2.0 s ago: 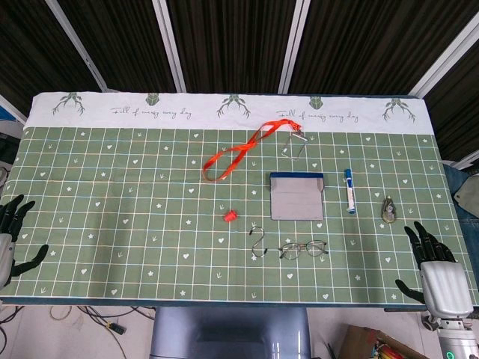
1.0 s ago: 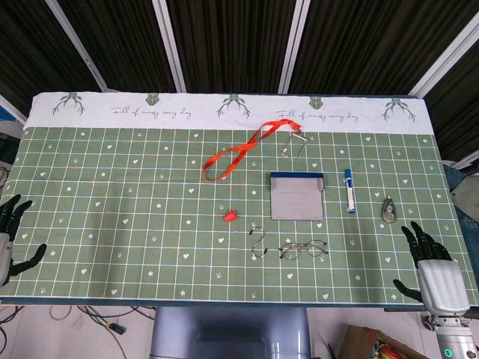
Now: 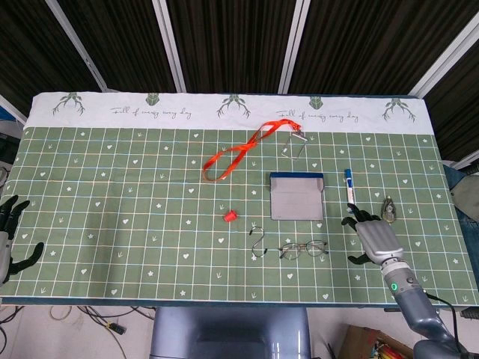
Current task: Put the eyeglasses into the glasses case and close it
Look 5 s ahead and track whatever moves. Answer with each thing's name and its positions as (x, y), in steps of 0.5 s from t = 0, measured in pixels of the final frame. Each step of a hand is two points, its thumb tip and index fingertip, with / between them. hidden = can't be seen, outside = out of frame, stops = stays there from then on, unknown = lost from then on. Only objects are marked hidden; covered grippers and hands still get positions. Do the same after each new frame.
wire-frame eyeglasses: (303, 250) (303, 250) (303, 250) (303, 250) (303, 250) (302, 248) (300, 245) (301, 217) (299, 198) (301, 194) (300, 193)
right robot hand: (348, 257)/(343, 224) (323, 256)/(319, 230) (310, 252)/(309, 235) (305, 249)/(305, 238) (303, 248)/(303, 241) (302, 246)/(303, 242) (301, 244)/(301, 240) (301, 219)/(301, 216) (298, 199)/(299, 196) (300, 195)/(301, 192) (299, 193)/(301, 190)

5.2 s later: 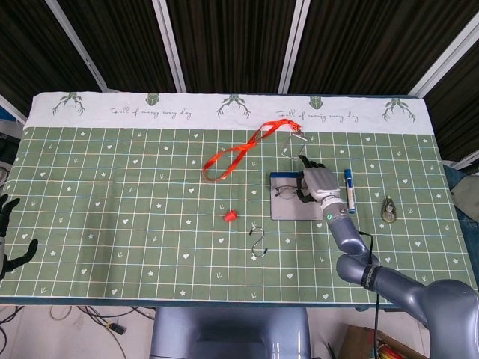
right robot hand: (298, 191)/(299, 188) (293, 189)/(294, 186) (292, 187)/(293, 184) (295, 189)/(293, 177) (295, 198)/(289, 168) (304, 216)/(295, 188) (305, 212)/(297, 191) (304, 208)/(295, 189) (304, 206)/(294, 186) (305, 203)/(293, 184) (304, 200)/(293, 182)

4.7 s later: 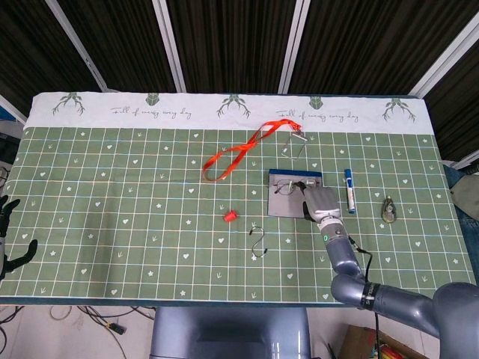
right robot hand: (305, 202)/(293, 183) (304, 198)/(293, 181) (304, 195)/(294, 179) (303, 194)/(295, 177) (299, 214)/(293, 181) (298, 223)/(292, 187) (296, 218)/(292, 189) stops

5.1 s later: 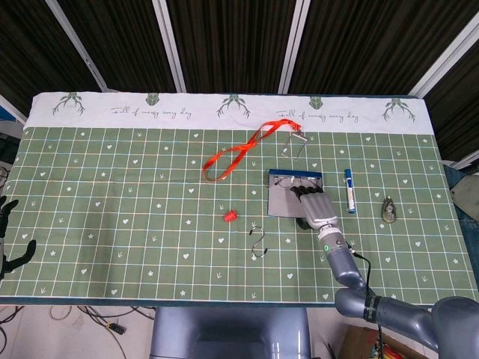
wire-frame eyeglasses: (298, 182) (297, 179) (297, 177) (297, 177) (297, 177) (297, 177) (297, 178) (296, 179) (292, 183) (287, 188) (286, 185)
blue glasses case with grey lining: (296, 194) (295, 188) (295, 182) (295, 180) (295, 180) (295, 181) (295, 182) (294, 183) (290, 185) (286, 189) (285, 184)
right robot hand: (296, 218)/(291, 188) (296, 212)/(290, 191) (296, 202)/(290, 180) (296, 194)/(290, 175) (293, 196)/(290, 188) (293, 198)/(293, 194) (292, 200)/(293, 197) (290, 200)/(291, 197) (287, 201)/(288, 197) (284, 202)/(286, 198) (284, 195)/(286, 191)

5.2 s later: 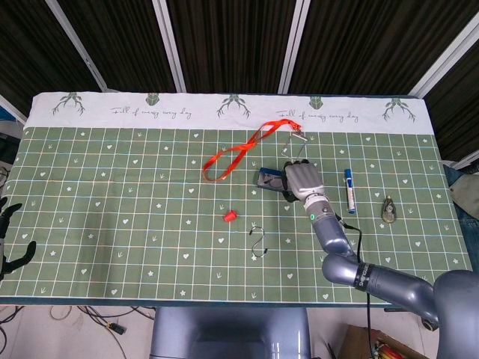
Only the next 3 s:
wire-frame eyeglasses: (286, 183) (290, 175) (291, 169) (293, 165) hidden hidden hidden
blue glasses case with grey lining: (284, 182) (289, 175) (291, 169) (294, 165) stops
right robot hand: (284, 192)/(286, 188) (289, 183)/(290, 179) (291, 177)/(293, 172) (295, 173)/(296, 167) (299, 168)/(296, 143) (302, 165)/(302, 127) (305, 181)/(303, 136)

